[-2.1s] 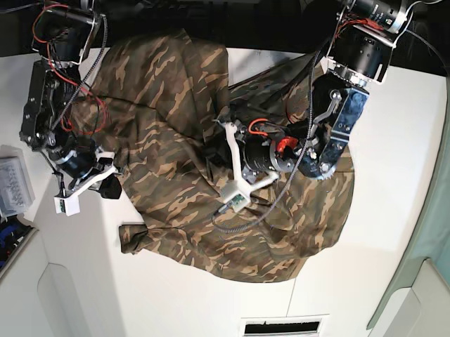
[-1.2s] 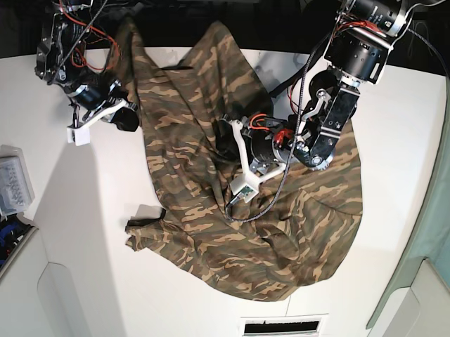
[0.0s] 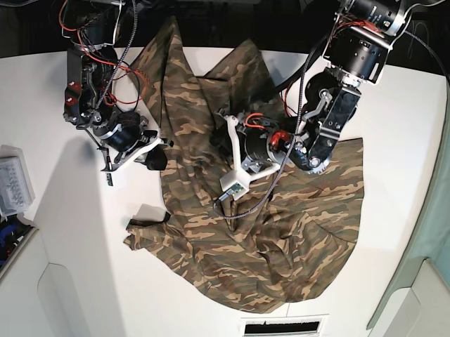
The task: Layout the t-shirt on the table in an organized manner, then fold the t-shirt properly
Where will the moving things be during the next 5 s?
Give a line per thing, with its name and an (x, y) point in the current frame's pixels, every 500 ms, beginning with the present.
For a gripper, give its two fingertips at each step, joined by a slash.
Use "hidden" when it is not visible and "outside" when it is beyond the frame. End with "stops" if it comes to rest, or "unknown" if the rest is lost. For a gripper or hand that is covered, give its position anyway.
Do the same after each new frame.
camouflage t-shirt: (251, 187) (255, 189) (262, 202) (263, 202) (265, 202) (268, 203) (276, 200) (265, 193) (242, 186) (236, 185) (233, 183)
robot's left gripper: (218, 145)/(208, 136) (238, 136)/(229, 126) (278, 159)/(268, 150) (279, 158)/(270, 148) (284, 156)/(275, 147) (285, 155)/(275, 145) (337, 162)/(327, 153) (348, 176)/(339, 166) (353, 193)/(343, 183) (365, 154)/(355, 146) (370, 175)/(360, 167)
robot's right gripper: (166, 171)/(166, 171) (201, 130)/(201, 130) (217, 168)/(216, 168) (185, 204)/(185, 204) (165, 198)/(151, 203) (165, 197)/(155, 200) (166, 181)/(165, 182) (136, 157)/(135, 157) (103, 151)/(102, 151) (101, 149)/(100, 149) (103, 136)/(102, 136)

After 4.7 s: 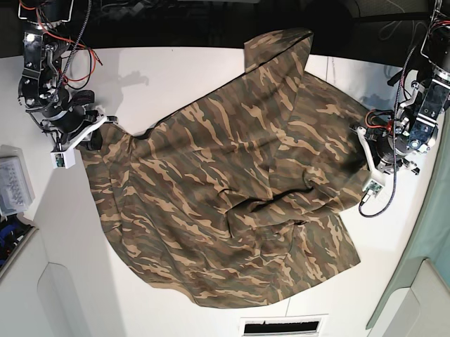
camouflage t-shirt: (235, 185) (232, 183) (224, 179) (216, 176) (217, 176) (216, 176) (214, 174) (212, 172) (213, 170) (216, 167) (217, 167)
robot's left gripper: (359, 153)/(349, 145) (369, 185)/(359, 178) (378, 176)/(369, 168) (387, 190)/(377, 184) (363, 213)/(352, 206) (369, 142)/(358, 138) (362, 127)/(351, 121) (373, 168)/(362, 161) (357, 143)/(354, 141) (327, 109)/(326, 108) (360, 169)/(359, 169)
robot's right gripper: (102, 148)/(101, 148) (105, 135)/(104, 135) (64, 133)/(64, 133) (49, 142)/(48, 141) (33, 148)/(18, 140) (59, 143)/(44, 135) (54, 147)/(54, 147) (29, 155)/(29, 155) stops

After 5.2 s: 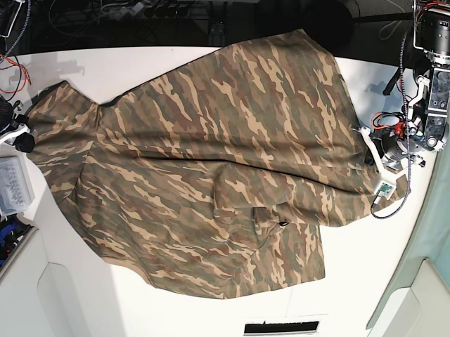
camouflage t-shirt: (217, 167) (217, 172) (217, 179) (218, 186) (218, 186) (218, 186) (218, 186) (220, 184) (221, 184) (221, 184) (221, 180)
robot's left gripper: (360, 161)/(359, 161) (340, 137)/(340, 137) (309, 125)/(309, 124) (335, 178)/(334, 177) (372, 197)/(361, 193) (367, 147)/(356, 142) (361, 124)/(347, 119) (368, 117)/(353, 112) (379, 109)/(364, 104) (355, 103)/(340, 98) (342, 100)/(341, 99)
robot's right gripper: (31, 154)/(31, 154) (28, 172)/(18, 167) (75, 155)/(75, 155) (70, 143)/(69, 143) (32, 151)/(19, 143) (35, 128)/(21, 121) (59, 126)/(44, 120) (65, 125)/(50, 120) (63, 124)/(49, 119) (88, 118)/(75, 112) (77, 110)/(76, 110)

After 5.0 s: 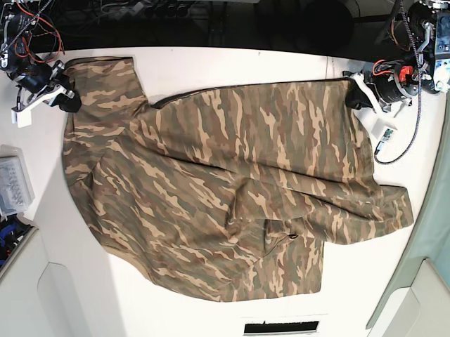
camouflage t-shirt: (221, 180) (208, 176) (208, 176) (216, 157) (266, 160) (277, 159) (277, 159) (277, 159) (277, 159) (252, 161) (194, 157)
robot's left gripper: (345, 101)/(344, 100) (370, 113)/(368, 112) (394, 121)/(392, 120) (391, 74)/(389, 73) outside (423, 94)/(421, 94) (425, 96)/(423, 96) (425, 95)/(423, 95) (425, 96)/(423, 96) (420, 100)/(418, 100) (336, 103)/(334, 102)
robot's right gripper: (73, 111)/(72, 110) (21, 124)/(21, 124) (26, 126)/(26, 125) (52, 102)/(52, 101) (12, 137)/(12, 137) (51, 107)/(51, 107) (152, 117)/(138, 118) (153, 133)/(140, 132) (149, 128)/(133, 126) (143, 154)/(142, 154) (43, 177)/(43, 176)

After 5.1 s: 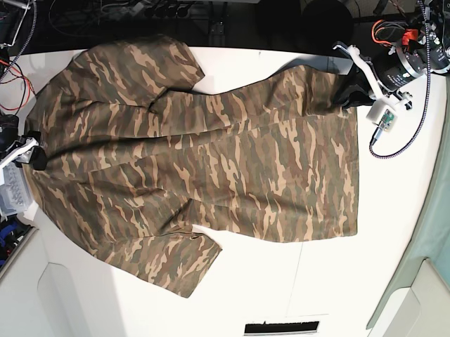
camouflage t-shirt: (181, 156) (181, 156) (181, 156) (181, 153) (183, 156) (185, 163) (188, 170) (190, 175) (193, 178) stops
robot's left gripper: (332, 103)/(330, 102) (339, 104)/(338, 103) (339, 105)/(338, 104) (339, 106)/(338, 105) (357, 109)/(356, 108) (387, 98)/(385, 97) (387, 108)/(386, 107) (369, 134)/(367, 133) (358, 144)/(356, 144) (387, 149)/(372, 147) (380, 135)/(363, 136)
robot's right gripper: (45, 172)/(32, 170) (35, 97)/(23, 90) (89, 75)/(77, 69) (101, 62)/(101, 62) (42, 78)/(42, 78) (29, 56)/(29, 56) (24, 100)/(24, 100) (36, 155)/(36, 155) (40, 181)/(32, 177) (24, 156)/(11, 146) (43, 139)/(30, 129)

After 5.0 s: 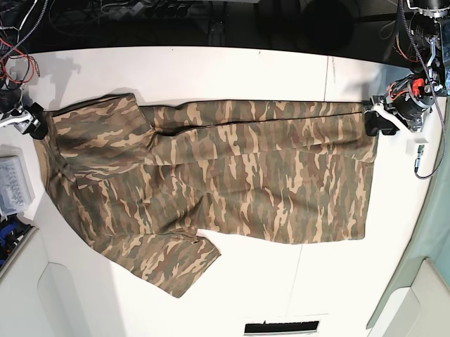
camouflage t-shirt: (194, 180) (195, 175) (194, 154) (190, 142) stops
robot's left gripper: (380, 135)/(363, 136) (362, 129)/(360, 129) (372, 108)/(371, 108) (376, 100)/(365, 97) (384, 127)/(368, 120) (391, 137)/(372, 129) (378, 185)/(362, 183) (357, 192)/(341, 192) (376, 199)/(360, 200) (339, 192)/(337, 192) (358, 196)/(357, 195)
robot's right gripper: (43, 139)/(30, 129) (57, 141)/(56, 140) (37, 115)/(37, 115) (34, 98)/(33, 97) outside (22, 197)/(10, 188) (51, 180)/(38, 173) (63, 183)/(51, 176) (63, 183)/(50, 176) (74, 181)/(65, 178) (48, 192)/(47, 192)

